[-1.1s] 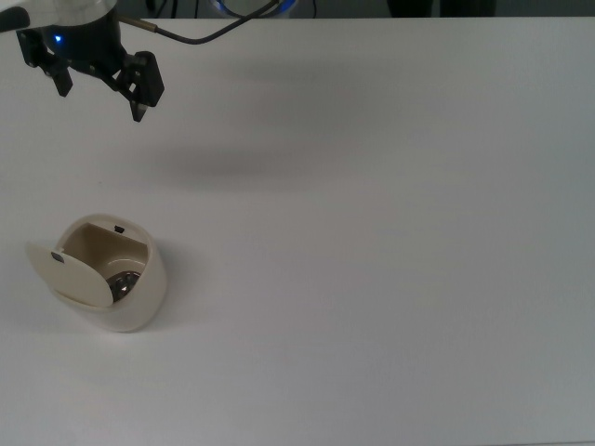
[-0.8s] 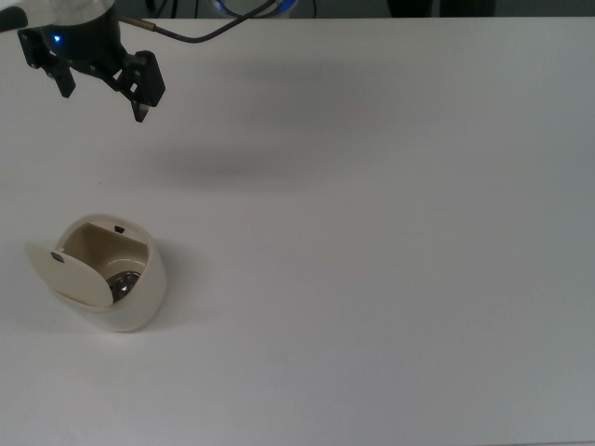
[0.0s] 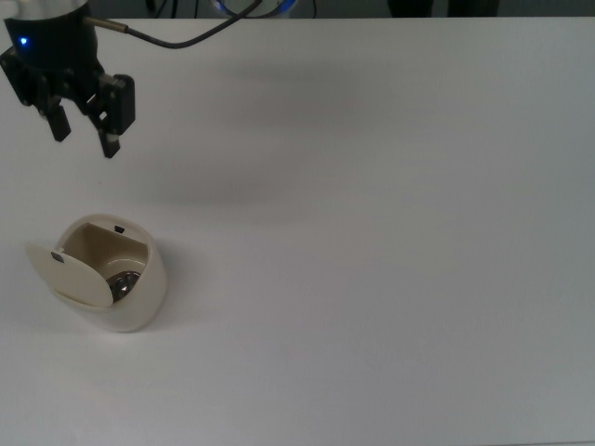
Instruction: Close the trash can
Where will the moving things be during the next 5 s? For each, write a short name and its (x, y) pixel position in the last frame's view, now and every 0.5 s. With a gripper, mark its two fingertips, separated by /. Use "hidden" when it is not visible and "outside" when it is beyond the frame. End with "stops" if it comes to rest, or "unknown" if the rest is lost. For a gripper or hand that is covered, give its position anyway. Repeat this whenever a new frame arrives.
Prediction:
cream trash can lid: (71, 276) (71, 276) (71, 276) (76, 273) (96, 260) stops
gripper: (64, 138)/(110, 154) (44, 195)/(55, 199) (37, 255)/(37, 255) (45, 260)/(46, 260) (96, 245)/(97, 245) (108, 242)/(108, 242) (118, 244)/(119, 244) (97, 216)/(117, 222) (94, 136)/(150, 153) (98, 86)/(166, 99) (87, 83)/(156, 96)

